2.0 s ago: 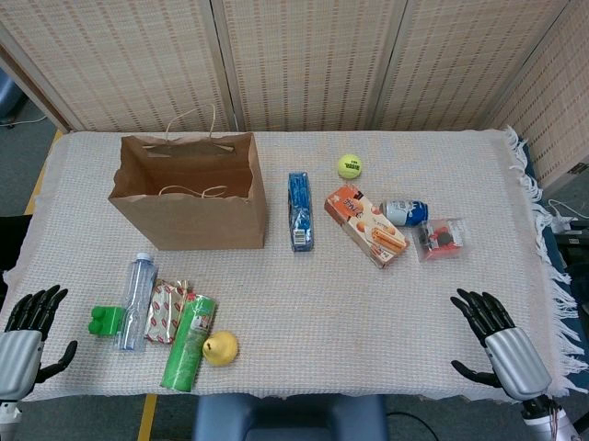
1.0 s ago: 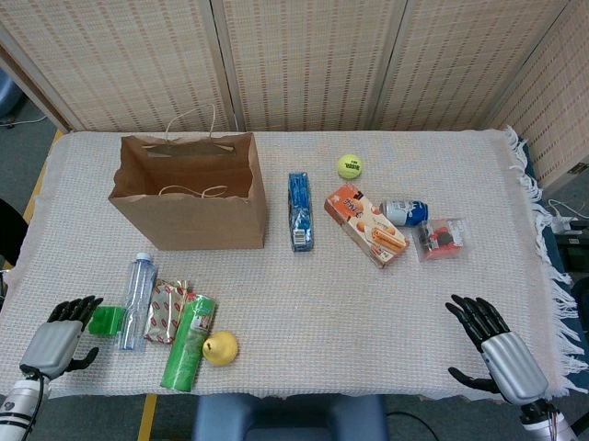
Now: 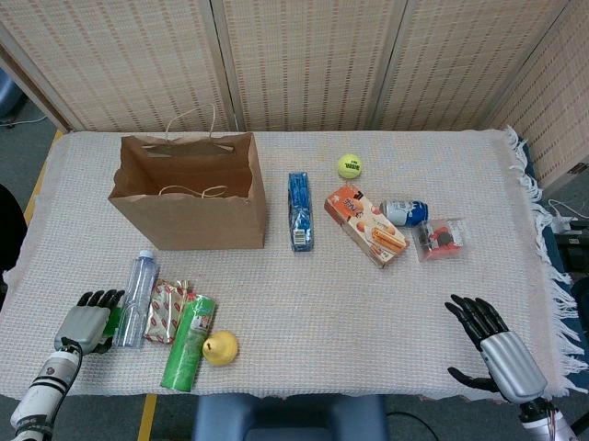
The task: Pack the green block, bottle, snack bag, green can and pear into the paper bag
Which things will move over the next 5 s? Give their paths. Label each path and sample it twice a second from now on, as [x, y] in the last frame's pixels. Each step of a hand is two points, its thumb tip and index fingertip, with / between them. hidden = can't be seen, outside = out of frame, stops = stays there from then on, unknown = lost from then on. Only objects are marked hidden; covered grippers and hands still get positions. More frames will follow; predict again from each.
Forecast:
green toy block: [107, 321] [100, 303] [75, 245] [97, 177] [192, 170] [219, 180] hidden hidden hidden hidden hidden
left robot hand: [112, 337]/[124, 291] [104, 316]/[109, 284] [86, 258]/[78, 223] [113, 191]/[96, 151] [202, 186]/[197, 146] [208, 185]/[199, 132] [164, 210]/[163, 165] [108, 275]/[120, 236] [141, 287]/[156, 262] [142, 284]/[158, 260] [135, 282]/[152, 261]

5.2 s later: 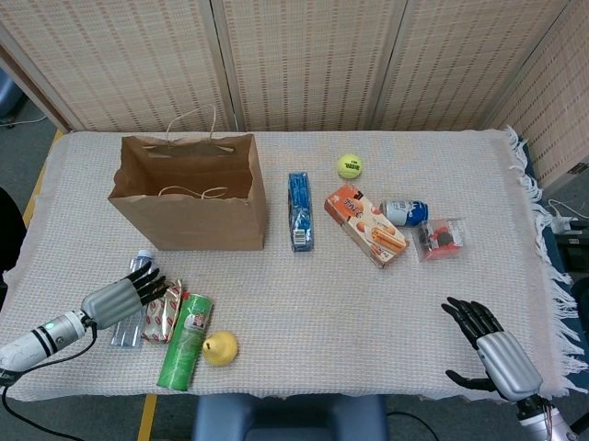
clear plastic bottle: [134, 300] [134, 303] [127, 297] [71, 237] [44, 184] [110, 172] [201, 172] [223, 141] hidden hidden hidden
left robot hand: [133, 281]/[150, 262] [132, 273]/[153, 276] [94, 283]/[140, 269] [46, 242]/[56, 203] [53, 198]/[32, 154] [124, 189]/[107, 147] [197, 199]/[191, 152] [183, 198]/[170, 147] [111, 219]/[101, 169] [95, 266]/[106, 225] [124, 311]/[137, 271]

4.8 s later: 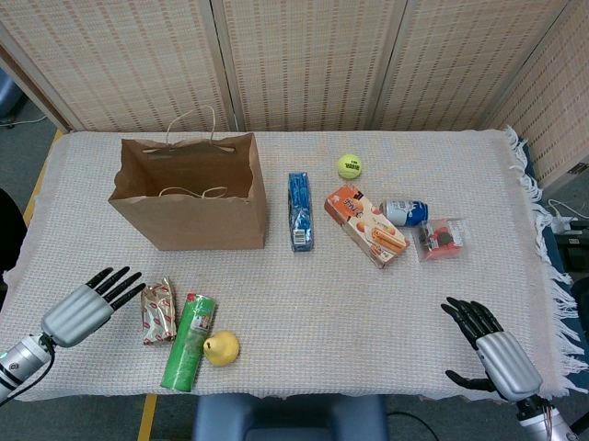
silver and red snack bag: [159, 312] [159, 312] [161, 312] [164, 316] [141, 304] [98, 269] [71, 220] [132, 152] [192, 178] [215, 194] [221, 192]
left robot hand: [114, 300]/[128, 267] [138, 327]/[152, 277] [159, 321]/[173, 275] [163, 304]/[171, 277] [126, 292]/[132, 266] [72, 259]/[74, 237] [28, 225]/[28, 204] [90, 154]/[87, 133] [161, 165]/[161, 141] [167, 176]/[169, 149] [129, 204]/[138, 187]

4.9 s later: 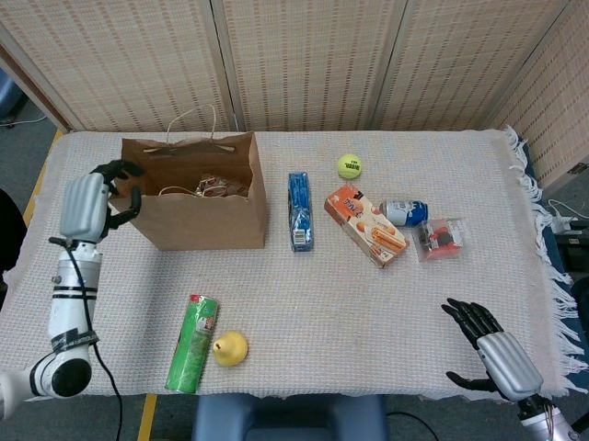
tall green can: [192, 344] [192, 344] [192, 344] [192, 344] [192, 344] [193, 344] [198, 342] [201, 340] [199, 339] [164, 298] [117, 239]
yellow pear: [230, 348] [230, 348] [230, 348] [230, 348] [230, 348] [230, 348] [231, 345] [236, 337] [240, 332] stops
left robot hand: [136, 187]/[144, 173] [98, 269]/[114, 243] [138, 343]/[153, 319] [155, 349]/[168, 325] [163, 349]/[176, 324] [175, 356]/[189, 333] [183, 356]/[204, 335] [187, 354]/[213, 334] [186, 351]/[212, 333] [154, 316]/[173, 289] [120, 269]/[126, 227]

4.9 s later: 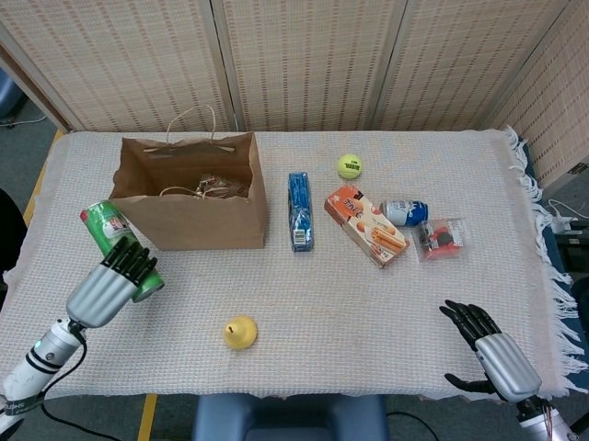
tall green can: [122, 251] [97, 193] [194, 189] [221, 185] [222, 181] [225, 177] [221, 172] [215, 180] [208, 168] stops
left robot hand: [120, 276]/[126, 237] [120, 244]/[124, 186] [200, 240]/[219, 182] [233, 217]/[241, 166] [237, 210]/[242, 141] [235, 196]/[235, 133] [230, 186]/[224, 127] [222, 194]/[213, 133] [222, 186]/[201, 125] [174, 212]/[167, 152] [187, 297]/[193, 241]

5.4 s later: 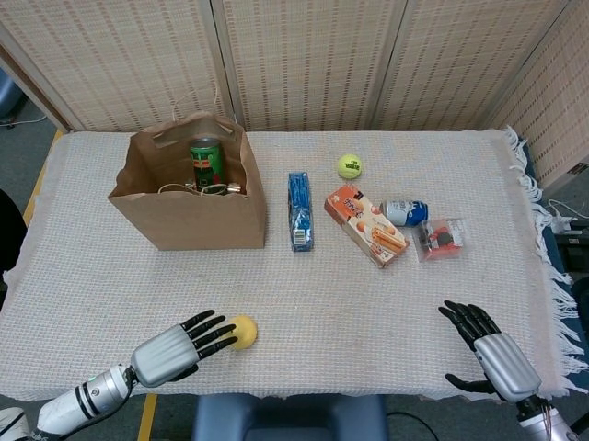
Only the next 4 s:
yellow pear: [239, 332] [239, 332] [239, 332] [234, 328] [181, 277] [115, 203] [142, 168] [189, 159] [223, 183]
left robot hand: [198, 366]/[214, 311] [225, 360]/[244, 310] [230, 353]/[239, 308] [231, 346]/[238, 307] [183, 293]/[192, 257] [123, 213]/[123, 180] [152, 176]/[150, 146] [201, 187]/[198, 143] [182, 214]/[171, 158]
right robot hand: [445, 376]/[439, 308] [444, 368]/[444, 300] [442, 370]/[442, 301] [443, 370]/[442, 302] [444, 371]/[443, 302] [444, 372]/[442, 303] [446, 370]/[445, 302] stops

